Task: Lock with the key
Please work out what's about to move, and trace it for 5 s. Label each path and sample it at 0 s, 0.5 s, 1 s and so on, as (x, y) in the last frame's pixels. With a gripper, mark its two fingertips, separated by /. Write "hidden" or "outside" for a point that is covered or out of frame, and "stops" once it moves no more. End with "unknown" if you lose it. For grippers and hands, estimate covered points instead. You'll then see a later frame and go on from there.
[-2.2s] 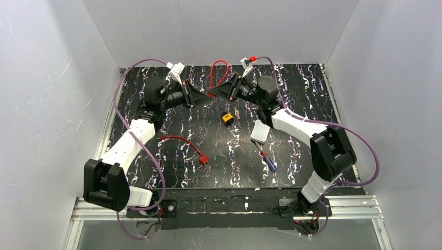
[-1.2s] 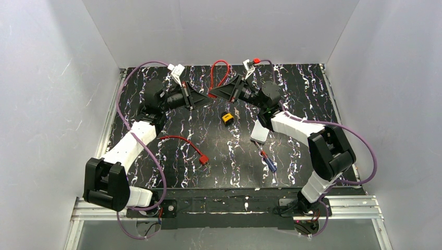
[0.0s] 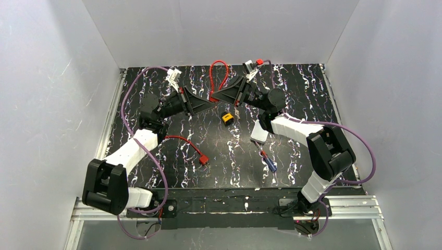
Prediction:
red cable padlock: (218, 81) (221, 74) (224, 72) (216, 90) (201, 115) (197, 118) (200, 120) stops
small silver key: (213, 104) (213, 111) (208, 113) (194, 105) (183, 104) (181, 104) (182, 104) (184, 104) (197, 110) (209, 121) (211, 124)
left gripper: (214, 103)/(214, 105) (213, 110)/(213, 112) (207, 112)/(207, 114) (192, 104)/(192, 106) (181, 103)/(181, 105) (179, 104)/(179, 106) (179, 103)/(179, 105) (182, 103)/(182, 105) (196, 108)/(195, 110) (210, 119)/(208, 120) (212, 119)/(207, 120)
right gripper: (212, 95)/(215, 98) (215, 88)/(217, 92) (218, 85)/(220, 89) (213, 103)/(216, 106) (201, 125)/(205, 128) (197, 127)/(202, 130) (200, 119)/(208, 123) (208, 107)/(218, 111) (229, 105)/(240, 110) (235, 109)/(246, 113) (235, 111)/(246, 115)

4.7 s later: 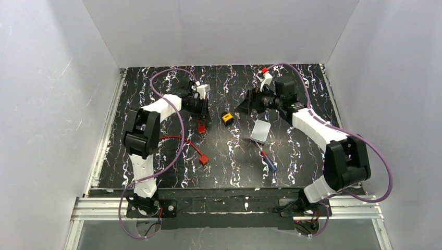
red cable padlock: (188, 147) (188, 147) (188, 147) (188, 147) (193, 144) (200, 140) (206, 136) (209, 133) (209, 132) (209, 132) (208, 126)
left gripper: (211, 120)/(208, 121) (213, 119)/(206, 119) (200, 137)/(191, 136) (188, 148)/(175, 146) (193, 146)/(181, 146) (200, 143)/(191, 145) (207, 139)/(201, 143) (211, 136)/(207, 141) (212, 135)/(207, 141) (212, 135)/(207, 141) (198, 131)/(187, 138)
right gripper: (235, 109)/(246, 113) (235, 112)/(247, 116) (235, 116)/(247, 119) (235, 120)/(247, 122) (231, 127)/(242, 129) (226, 134)/(236, 137) (221, 142)/(230, 144) (220, 144)/(230, 149) (221, 143)/(230, 149) (221, 142)/(229, 148) (221, 139)/(226, 143)

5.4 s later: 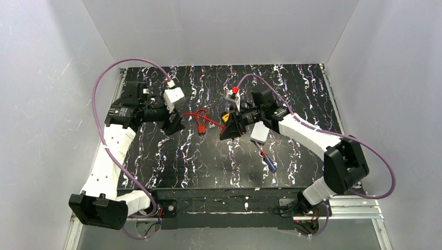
red cable padlock: (208, 121) (208, 121) (208, 125) (209, 125) (207, 115) (205, 103) (204, 101) (204, 104) (205, 106) (205, 109) (205, 110)
left gripper: (184, 127)/(168, 135) (182, 134)/(163, 142) (180, 130)/(162, 138) (180, 127)/(164, 135) (188, 118)/(181, 122) (195, 108)/(194, 110) (198, 105)/(197, 107) (201, 106)/(200, 108) (203, 110)/(202, 112) (204, 114)/(203, 116) (204, 119)/(203, 121)
right gripper: (220, 136)/(224, 140) (225, 135)/(228, 139) (225, 138)/(229, 141) (225, 138)/(229, 141) (218, 132)/(222, 135) (209, 123)/(212, 127) (203, 122)/(206, 126) (201, 126)/(204, 129) (201, 126)/(204, 130) stops

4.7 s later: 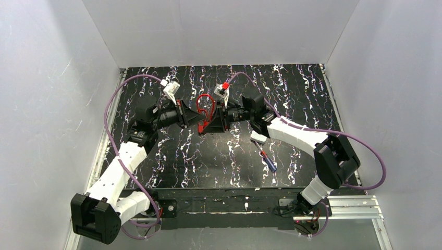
red cable padlock: (206, 110) (204, 111) (206, 111) (203, 115) (202, 115) (202, 115) (201, 115) (198, 113) (195, 110) stops

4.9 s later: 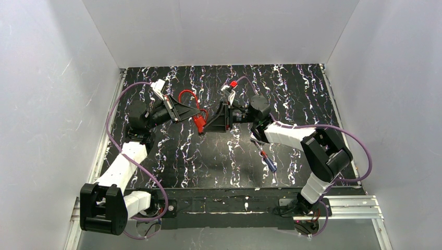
right gripper: (205, 124)/(204, 130) (204, 125)/(203, 130) (203, 126)/(202, 130) (201, 128)/(200, 132) (200, 129)/(199, 133) (200, 129)/(199, 133) (202, 126)/(203, 130) (211, 119)/(214, 122) (208, 121)/(209, 125) (206, 123)/(206, 128) (204, 124)/(204, 128)

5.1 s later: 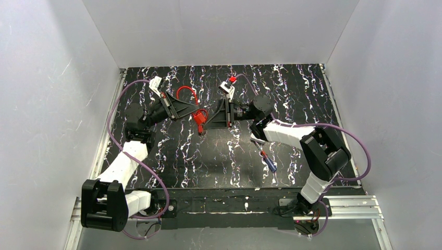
red cable padlock: (192, 104) (192, 105) (191, 106) (189, 105) (189, 110) (191, 111) (195, 110) (198, 110) (198, 109) (199, 108) (209, 98)
left gripper: (200, 106)/(199, 108) (200, 107)/(199, 109) (198, 108)/(197, 110) (196, 106)/(195, 108) (196, 112)/(195, 114) (197, 113)/(197, 116) (201, 114)/(200, 116) (204, 116)/(204, 118) (206, 115)/(205, 117) (206, 114)/(205, 116) (204, 110)/(203, 112)
right gripper: (204, 124)/(204, 128) (204, 124)/(204, 127) (203, 124)/(203, 126) (201, 122)/(202, 124) (201, 126)/(204, 129) (200, 128)/(211, 131) (205, 120)/(207, 126) (200, 128)/(199, 134) (199, 129)/(198, 133) (200, 127)/(199, 130) (207, 115)/(208, 118)

